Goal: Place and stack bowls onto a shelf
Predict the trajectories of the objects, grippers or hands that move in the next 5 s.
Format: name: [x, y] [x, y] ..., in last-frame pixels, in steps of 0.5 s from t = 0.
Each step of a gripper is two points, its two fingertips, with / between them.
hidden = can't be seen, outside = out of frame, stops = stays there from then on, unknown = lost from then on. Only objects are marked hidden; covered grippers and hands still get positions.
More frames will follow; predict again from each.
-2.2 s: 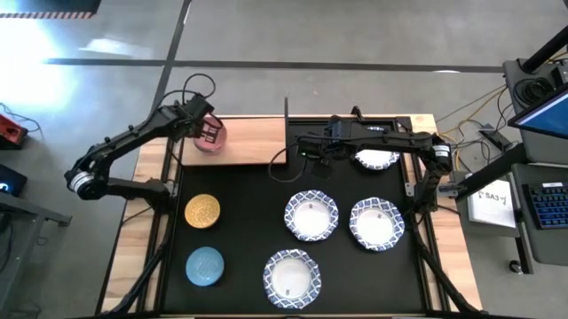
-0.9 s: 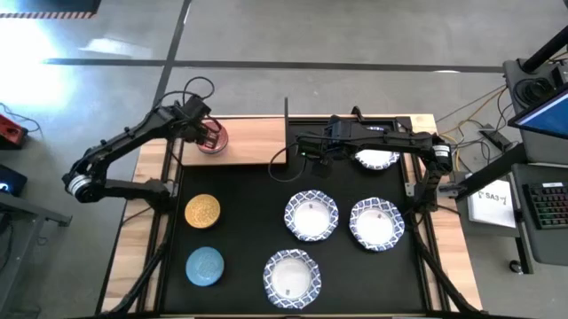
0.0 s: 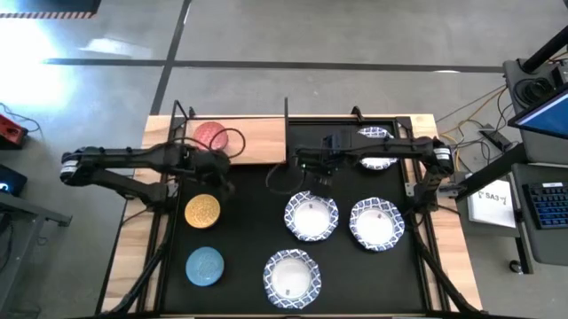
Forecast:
yellow patterned bowl: [202, 211] [202, 211] [202, 211] [204, 211] [205, 211] [229, 195] [229, 162] [216, 135] [211, 133] stops
left gripper: [218, 198]/[229, 191] [211, 224]/[224, 218] [209, 222]/[219, 227] [211, 222]/[217, 226] [212, 222]/[216, 225] [233, 208]/[237, 211] [235, 175]/[239, 178] [223, 147]/[226, 149] [219, 144]/[223, 146] stops
right gripper: [323, 185]/[322, 168] [328, 222]/[322, 206] [328, 231]/[319, 215] stops

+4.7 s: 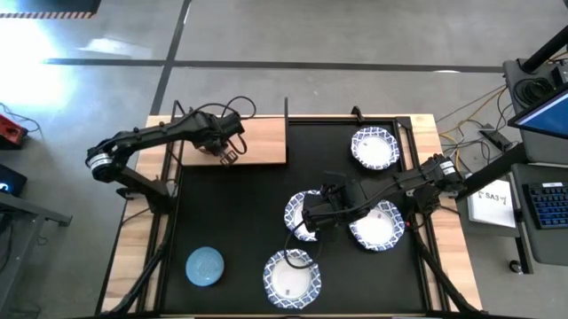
left gripper: [217, 145]/[220, 147] [217, 145]/[220, 147] [214, 144]/[221, 148] [216, 154]/[227, 158] [223, 175]/[236, 176] [218, 221]/[232, 220] [212, 250]/[226, 250] [206, 274]/[219, 279] [207, 276]/[217, 284] [208, 276]/[215, 283] [210, 278]/[213, 281]

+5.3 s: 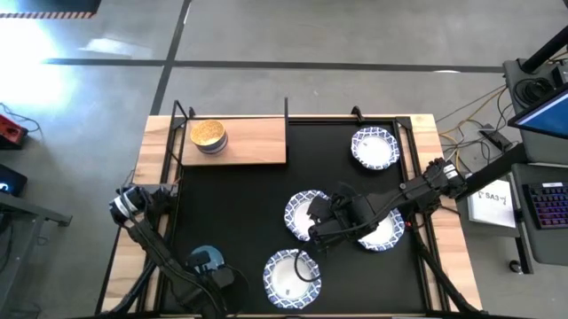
light blue bowl: [206, 265] [223, 249] [214, 192] [205, 138] [202, 127] [203, 129] [203, 129] [203, 131] stops
left gripper: [210, 278]/[214, 282] [228, 263]/[232, 267] [222, 205]/[225, 208] [214, 150]/[217, 152] [212, 139]/[215, 141] [212, 140]/[216, 142] [212, 141]/[216, 143] [211, 142]/[214, 144] [210, 142]/[214, 144] stops

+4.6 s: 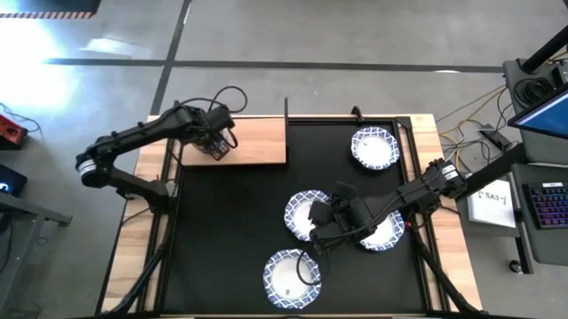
white bowl with blue patterned rim: [375, 148] [375, 148] [375, 148] [375, 148] [375, 148] [375, 148] [375, 148] [376, 148] [376, 147] [359, 168] [340, 193]
left gripper: [208, 141]/[217, 145] [206, 139]/[217, 144] [215, 148]/[227, 149] [227, 179]/[241, 172] [241, 216]/[256, 199] [249, 237]/[265, 214] [250, 236]/[267, 212] [251, 235]/[269, 210] [251, 235]/[269, 210] [251, 237]/[270, 212] [253, 240]/[272, 215]
right gripper: [325, 235]/[317, 217] [325, 235]/[317, 217] [325, 236]/[317, 218] [338, 217]/[332, 199] [353, 193]/[351, 175] [363, 177]/[365, 160] [363, 173]/[368, 159] [363, 169]/[369, 160] [365, 166]/[368, 162] [358, 183]/[360, 179] [348, 203]/[351, 200]

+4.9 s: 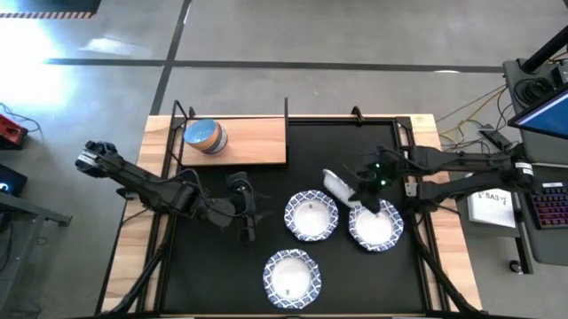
white bowl with blue patterned rim: [343, 189] [331, 209] [319, 228] [307, 248] [304, 252] [301, 252] [304, 249] [286, 226] [272, 202] [263, 177] [254, 151]
left gripper: [251, 239]/[271, 214] [259, 245]/[275, 223] [267, 251]/[280, 232] [274, 257]/[285, 242] [280, 258]/[282, 253] [280, 259]/[282, 254] [280, 259]/[282, 254] [270, 236]/[272, 232] [262, 213]/[263, 209] [256, 190]/[258, 186] [251, 167]/[252, 162]
right gripper: [350, 200]/[352, 197] [343, 215]/[344, 211] [336, 230]/[335, 226] [329, 245]/[327, 241] [329, 245]/[326, 242] [329, 246]/[320, 237] [339, 229]/[321, 218] [348, 223]/[333, 210] [354, 219]/[341, 205] stops

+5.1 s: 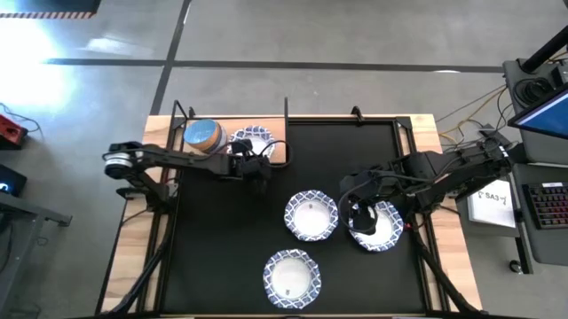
white bowl with blue patterned rim: [252, 146] [254, 144] [255, 143] [254, 138] stops
white bowl with blue patterned rim: [376, 224] [376, 224] [376, 224] [376, 224] [376, 224] [376, 224] [376, 224] [374, 226] [370, 230] [366, 235] [341, 249]
left gripper: [250, 162]/[251, 158] [253, 160]/[254, 156] [255, 159]/[256, 155] [257, 158]/[258, 147] [268, 174]/[273, 161] [273, 196]/[283, 181] [270, 224]/[283, 209] [268, 243]/[284, 228] [266, 248]/[283, 232] [264, 252]/[282, 237] [266, 253]/[284, 237]
right gripper: [354, 219]/[341, 205] [354, 219]/[341, 205] [354, 219]/[341, 205] [354, 219]/[341, 205] [354, 221]/[341, 207] [355, 228]/[346, 214] [358, 242]/[357, 227] [360, 251]/[363, 238] [361, 251]/[364, 242] [363, 252]/[365, 247] [354, 263]/[356, 259]

